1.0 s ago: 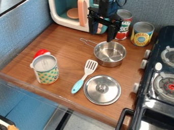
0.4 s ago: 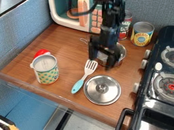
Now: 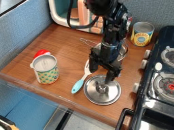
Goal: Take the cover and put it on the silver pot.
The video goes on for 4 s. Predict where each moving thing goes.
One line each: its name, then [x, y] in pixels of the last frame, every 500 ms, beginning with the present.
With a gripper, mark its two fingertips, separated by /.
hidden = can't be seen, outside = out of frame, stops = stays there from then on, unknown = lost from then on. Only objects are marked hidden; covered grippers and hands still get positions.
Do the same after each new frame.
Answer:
round silver lid: [102, 90] [102, 90] [101, 91] [102, 81] [105, 66] [108, 53] [108, 52] [109, 51] [109, 50]
black robot gripper: [92, 72]/[107, 83] [95, 78]/[107, 86] [99, 85]/[106, 90] [102, 78]/[107, 82] [104, 63]/[110, 67] [106, 50]/[112, 54] [105, 48]/[113, 52] [104, 46]/[114, 50] [103, 45]/[115, 49]

